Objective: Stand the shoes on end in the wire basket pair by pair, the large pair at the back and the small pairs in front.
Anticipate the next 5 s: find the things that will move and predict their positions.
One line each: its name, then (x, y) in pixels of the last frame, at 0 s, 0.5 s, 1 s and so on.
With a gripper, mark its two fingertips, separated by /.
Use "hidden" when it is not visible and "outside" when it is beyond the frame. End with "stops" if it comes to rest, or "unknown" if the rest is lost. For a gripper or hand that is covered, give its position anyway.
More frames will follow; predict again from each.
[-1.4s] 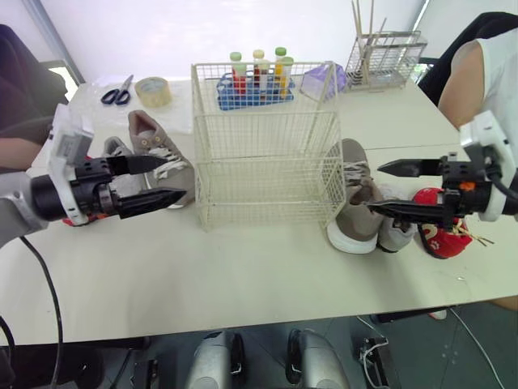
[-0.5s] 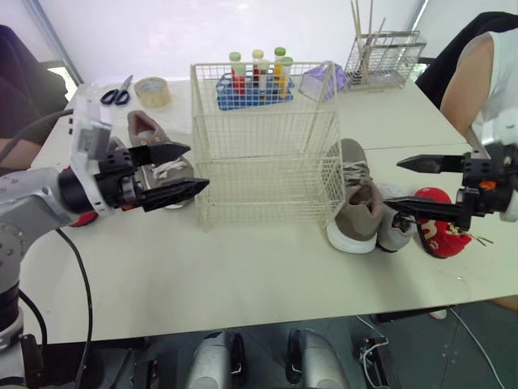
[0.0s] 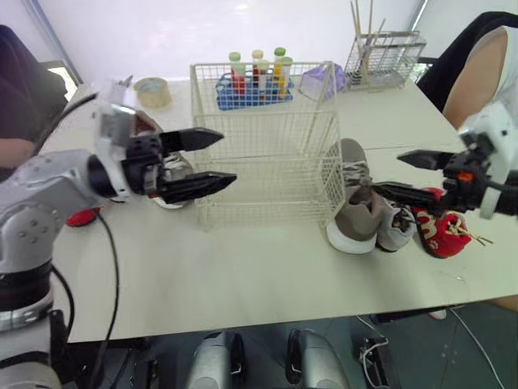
large taupe sneaker: (352, 197) (351, 196) (349, 196) (347, 195) (345, 193) (348, 179) (384, 124) (375, 69) (307, 49) (260, 55) (238, 94)
large taupe sneaker: (161, 160) (159, 161) (156, 162) (153, 163) stops
cream wire basket: (268, 146) (266, 146) (264, 146) (261, 146) stops
left gripper: (224, 136)/(237, 177) (234, 137)/(244, 177) (244, 138)/(252, 178) (248, 138)/(255, 178) (247, 137)/(255, 178) (247, 137)/(255, 178) (249, 132)/(257, 172) (230, 85)/(237, 115) (183, 45)/(188, 55) (155, 60)/(160, 59) (162, 74)/(167, 70)
right gripper: (397, 157)/(371, 186) (391, 175)/(364, 196) (386, 192)/(357, 205) (375, 205)/(344, 214) (365, 204)/(338, 212) (369, 191)/(359, 195) (412, 134)/(401, 143) (429, 65)/(414, 80) (386, 35)/(374, 57) (349, 43)/(340, 65) (319, 75)/(314, 96)

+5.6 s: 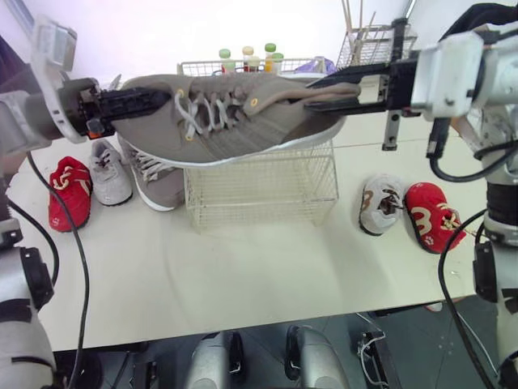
large taupe sneaker: (231, 117) (241, 47) (209, 28) (230, 38) (245, 46) (250, 48) (268, 45) (290, 38) (298, 43) (294, 56) (285, 79)
left gripper: (166, 101)/(171, 96) (157, 62)/(159, 53) (154, 39)/(151, 28) (173, 56)/(172, 46) (185, 67)/(185, 58) (185, 69)/(185, 60) (176, 72)/(180, 70) (159, 71)/(164, 69) (161, 76)/(169, 75) (161, 77)/(172, 78) (168, 76)/(183, 79)
right gripper: (306, 86)/(303, 107) (417, 0)/(386, 36) (338, 34)/(329, 32) (313, 23)/(303, 16) (295, 16)/(286, 7) (287, 14)/(280, 8) (294, 7)/(287, 5) (310, 7)/(305, 11) (307, 24)/(303, 36) (300, 46)/(296, 69) (291, 71)/(287, 109)

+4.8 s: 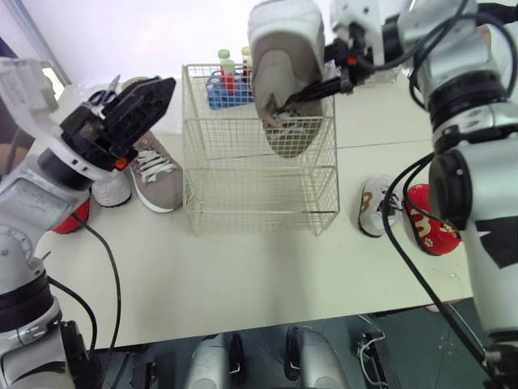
large taupe sneaker: (287, 76) (282, 83) (260, 99) (253, 104) (249, 103) (246, 103) (247, 103) (261, 86) (276, 69) (292, 51) (317, 38)
cream wire basket: (260, 149) (257, 152) (255, 151) (255, 150) (252, 150) (250, 150) (252, 150) (264, 146) (275, 141) (288, 137) (298, 133)
left gripper: (162, 77)/(176, 79) (177, 74)/(194, 79) (188, 80)/(205, 86) (179, 82)/(195, 92) (174, 79)/(189, 91) (177, 76)/(192, 87) (176, 74)/(192, 84) (180, 74)/(196, 85) (185, 75)/(201, 85) (189, 75)/(205, 86) (213, 83)/(228, 100)
right gripper: (291, 69)/(287, 100) (290, 75)/(287, 123) (315, 43)/(305, 90) (321, 55)/(293, 80) (315, 83)/(278, 94) (299, 87)/(266, 99) (279, 79)/(248, 95) (289, 63)/(265, 79) (299, 47)/(281, 63) (312, 30)/(298, 46) (334, 12)/(321, 26)

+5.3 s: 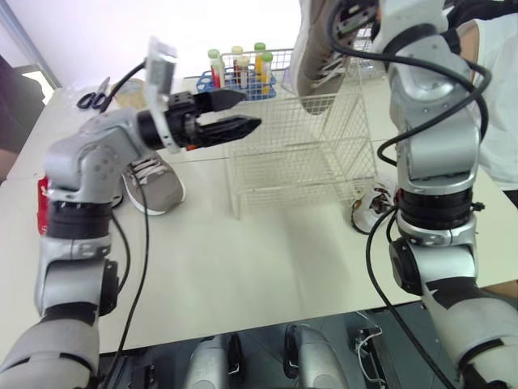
large taupe sneaker: (332, 34) (330, 63) (330, 73) (333, 77) (337, 77) (341, 79) (343, 82) (341, 81) (343, 80) (345, 80) (339, 81)
left gripper: (247, 95)/(261, 121) (265, 128)/(278, 156) (240, 137)/(252, 167) (232, 140)/(244, 171) (236, 140)/(248, 170) (237, 140)/(250, 169) (238, 140)/(251, 169) (235, 136)/(249, 164) (218, 124)/(232, 141) (200, 113)/(215, 119) (213, 122)/(221, 124)
right gripper: (348, 0)/(334, 14) (344, 45)/(330, 61) (350, 53)/(336, 71) (351, 59)/(338, 77) (350, 63)/(338, 80) (355, 67)/(343, 82) (363, 68)/(347, 83) (378, 71)/(352, 83) (392, 92)/(373, 100) (406, 113)/(393, 117) (384, 126)/(375, 129)

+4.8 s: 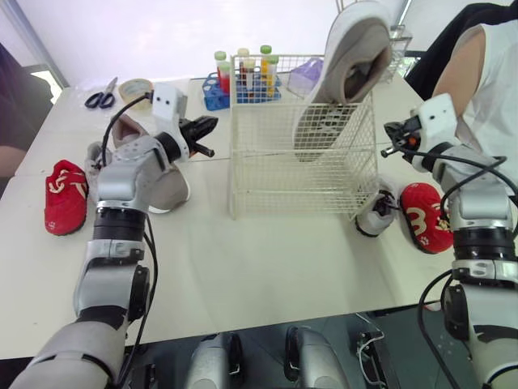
large taupe sneaker: (342, 79) (335, 83) (310, 91) (312, 91) (314, 92) (316, 92) (316, 92) (316, 92) (313, 92) (312, 92) (316, 91)
large taupe sneaker: (151, 164) (148, 165) (148, 165) (150, 164) (152, 163) (153, 163) (152, 163) (151, 163) (149, 163) (147, 166) (136, 88)
cream wire basket: (303, 138) (294, 142) (270, 152) (272, 152) stops
left gripper: (210, 118)/(219, 119) (219, 129)/(226, 132) (193, 143)/(200, 147) (153, 131)/(160, 134) (113, 119)/(121, 121) (83, 111)/(93, 113) (92, 121)/(112, 123) (102, 132)/(132, 134) (107, 137)/(134, 139) (112, 140)/(130, 145) outside
right gripper: (393, 123)/(384, 126) (371, 130)/(362, 133) (344, 140)/(335, 143) (347, 125)/(339, 129) (350, 109)/(342, 115) (349, 97)/(341, 105) (332, 101)/(325, 109) (315, 105)/(308, 113) stops

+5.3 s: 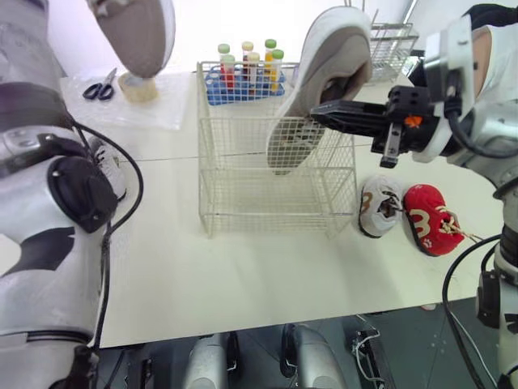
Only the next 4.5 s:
large taupe sneaker: (321, 89) (328, 90) (330, 91) (328, 93) (321, 101) (320, 104) (322, 103) (326, 101) stops
large taupe sneaker: (125, 8) hidden (259, 21) (257, 51) (251, 71) (245, 92) (242, 100) (244, 97) stops
cream wire basket: (277, 149) (285, 149) (287, 150) (287, 152) (283, 157) (282, 159) (285, 158) stops
left gripper: outside outside outside (220, 0)/(236, 2) (221, 22)/(232, 30) (219, 65)/(230, 71) (201, 87)/(232, 98) (178, 83)/(225, 105) (196, 121)/(221, 151) (225, 150)/(230, 184)
right gripper: (315, 106)/(309, 113) (319, 111)/(314, 117) (321, 112)/(315, 118) (323, 113)/(317, 120) (322, 113)/(317, 120) (321, 114)/(315, 121) (319, 115)/(313, 122) (331, 119)/(325, 126) (388, 143)/(365, 159) (417, 182)/(385, 198)

